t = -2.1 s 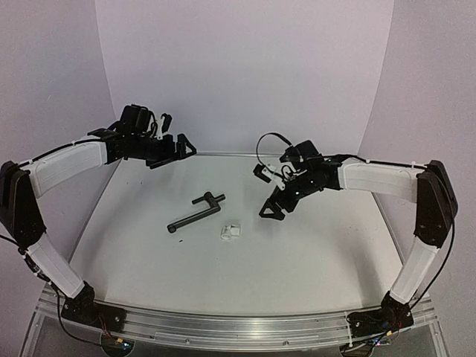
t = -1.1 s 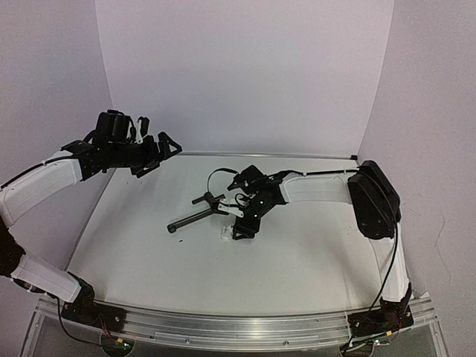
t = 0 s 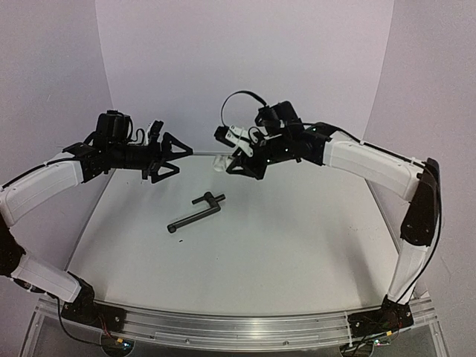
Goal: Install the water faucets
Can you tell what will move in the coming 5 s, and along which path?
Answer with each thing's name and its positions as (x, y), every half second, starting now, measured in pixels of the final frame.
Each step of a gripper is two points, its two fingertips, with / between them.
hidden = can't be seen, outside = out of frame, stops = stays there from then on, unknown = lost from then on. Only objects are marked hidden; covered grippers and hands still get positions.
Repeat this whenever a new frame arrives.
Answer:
white pipe elbow fitting: (224, 163) (220, 152) (211, 160) (210, 164) (214, 164) (235, 172) (258, 206) (256, 221) (253, 222) stops
left gripper: (193, 152)/(180, 170) (198, 149)/(192, 166) (205, 148)/(200, 163) (211, 157)/(204, 169) (219, 162)/(213, 170) (239, 173)/(230, 178) (264, 211)/(254, 209) (261, 225)/(250, 222) (258, 226)/(247, 223) (261, 229)/(244, 224) (259, 224)/(231, 216)
right gripper: (227, 171)/(231, 159) (222, 161)/(227, 149) (214, 169)/(220, 155) (212, 174)/(219, 157) (229, 169)/(236, 153) (290, 151)/(293, 149) (313, 154)/(315, 152) (311, 159)/(314, 157) stops

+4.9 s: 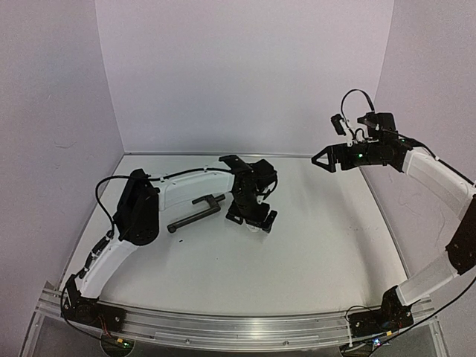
dark metal faucet: (199, 211) (199, 211) (199, 211) (199, 211) (199, 211) (203, 211) (229, 204) (237, 204) (239, 203) (241, 202) (240, 192)
left gripper: (269, 232)/(239, 224) (220, 190)/(201, 186) (201, 207)/(200, 199) (198, 219)/(197, 210) (196, 224)/(193, 214) (199, 222)/(198, 216) (220, 218)/(218, 212) (224, 223)/(222, 215) (226, 225)/(223, 217) (235, 223)/(225, 215) (234, 201)/(221, 187)
right gripper: (311, 160)/(314, 158) (309, 161)/(312, 158) (304, 162)/(307, 160) (301, 165)/(304, 162) (298, 168)/(301, 164) (291, 170)/(294, 166) (280, 175)/(281, 171) (263, 195)/(262, 188) (258, 197)/(258, 192) (256, 199)/(256, 194) (255, 190)/(257, 185)

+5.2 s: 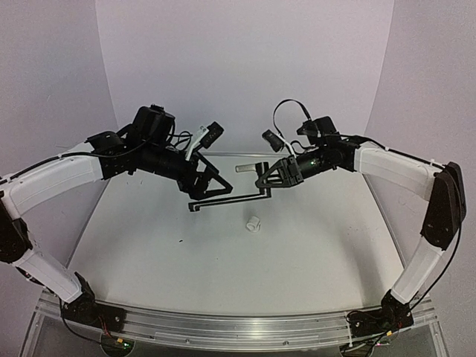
dark metal faucet: (239, 187) (235, 182) (231, 179) (229, 177) (228, 178) (229, 178) (228, 180) (224, 187) (208, 187) (180, 176) (169, 169)
left gripper: (232, 190)/(219, 173) (239, 192)/(235, 188) (245, 190)/(242, 187) (245, 187)/(243, 184) (241, 190)/(239, 187) (240, 193)/(238, 189) (238, 197)/(236, 193) (233, 204)/(230, 200) (217, 202)/(215, 198) (193, 186)/(191, 182) (183, 177)/(181, 173)
right gripper: (255, 184)/(257, 180) (252, 180)/(254, 175) (249, 177)/(251, 173) (247, 175)/(249, 171) (246, 176)/(248, 171) (247, 173)/(248, 169) (249, 169)/(250, 165) (255, 158)/(257, 154) (270, 152)/(272, 148) (261, 192)/(271, 187) (245, 222)/(267, 214)

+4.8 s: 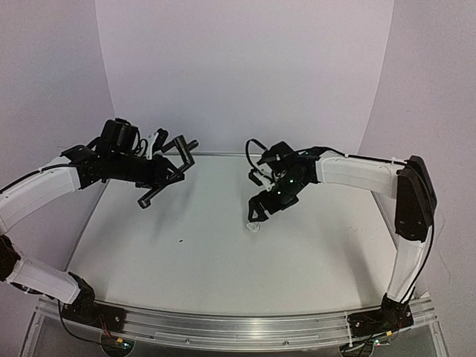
white pipe elbow fitting: (253, 225) (253, 225) (253, 225) (253, 224) (254, 224) (259, 223) (260, 223) (261, 223) (258, 213) (251, 190) (255, 163)
dark metal faucet: (170, 170) (167, 168) (166, 171) (166, 172) (166, 172) (166, 172) (168, 173) (168, 175) (170, 177) (175, 181) (174, 174)
left gripper: (184, 178)/(182, 174) (181, 176)/(179, 173) (180, 179)/(178, 175) (180, 180)/(178, 176) (180, 180)/(178, 176) (180, 180)/(178, 176) (182, 182)/(180, 178) (183, 184)/(181, 180) (184, 187)/(182, 183) (188, 194)/(186, 190) (185, 192)/(184, 187)
right gripper: (250, 221)/(267, 214) (240, 222)/(266, 214) (240, 228)/(267, 218) (243, 229)/(268, 219) (248, 229)/(274, 219) (257, 228)/(281, 219) (252, 227)/(270, 219) (255, 231)/(264, 222) (252, 223)/(258, 213) (244, 199)/(248, 189) (247, 174)/(251, 159)

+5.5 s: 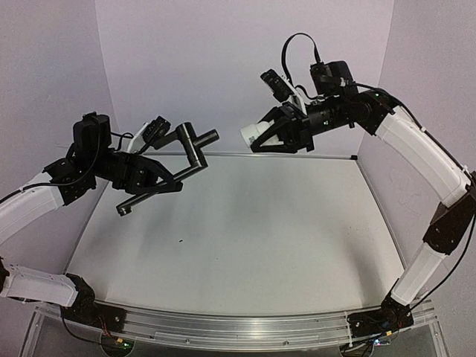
white pipe elbow fitting: (260, 135) (254, 132) (251, 137) (251, 141) (252, 146) (252, 146) (251, 146) (251, 142) (249, 149) (248, 156) (246, 160)
dark metal faucet: (173, 166) (185, 174) (189, 176) (189, 177) (190, 180) (190, 178) (190, 176) (189, 173) (189, 178) (189, 183) (187, 186)
left gripper: (182, 189)/(181, 183) (192, 200)/(192, 194) (196, 203)/(195, 197) (196, 204)/(196, 198) (197, 206)/(196, 200) (197, 204)/(196, 198) (197, 202)/(196, 196) (198, 198)/(196, 192) (197, 202)/(196, 197) (196, 206)/(195, 201) (194, 208)/(193, 202)
right gripper: (251, 149)/(255, 128) (246, 147)/(251, 123) (244, 152)/(248, 127) (244, 156)/(248, 132) (246, 161)/(249, 136) (246, 161)/(249, 136) (244, 161)/(248, 137) (242, 157)/(248, 134) (241, 162)/(246, 143) (239, 167)/(245, 151) (236, 165)/(240, 165)

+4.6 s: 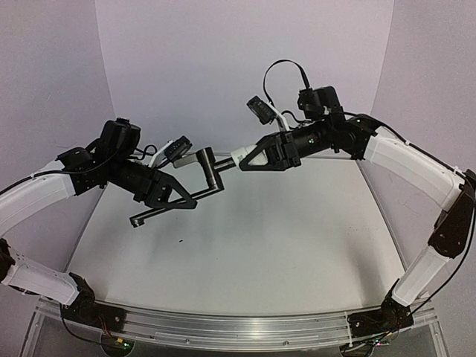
white pipe elbow fitting: (248, 156) (245, 161) (243, 165) (242, 168) (242, 173) (242, 176) (242, 176) (246, 177) (247, 175) (251, 182) (242, 167)
dark metal faucet: (189, 184) (187, 186) (185, 187) (184, 187) (184, 189) (184, 193) (184, 192) (188, 193) (189, 191) (192, 196) (186, 190)
left gripper: (196, 207)/(195, 202) (193, 208)/(193, 203) (192, 208)/(190, 203) (191, 209)/(188, 203) (190, 209)/(186, 204) (189, 208)/(183, 202) (188, 204)/(181, 199) (194, 205)/(187, 200) (196, 205)/(188, 199) (199, 211)/(192, 205) (196, 208)/(191, 202)
right gripper: (239, 167)/(245, 152) (235, 164)/(238, 168) (233, 164)/(235, 175) (230, 164)/(233, 178) (229, 166)/(232, 183) (229, 170)/(232, 186) (228, 170)/(231, 187) (224, 171)/(227, 191) (224, 160)/(228, 197) (242, 138)/(242, 170) (272, 120)/(271, 147)

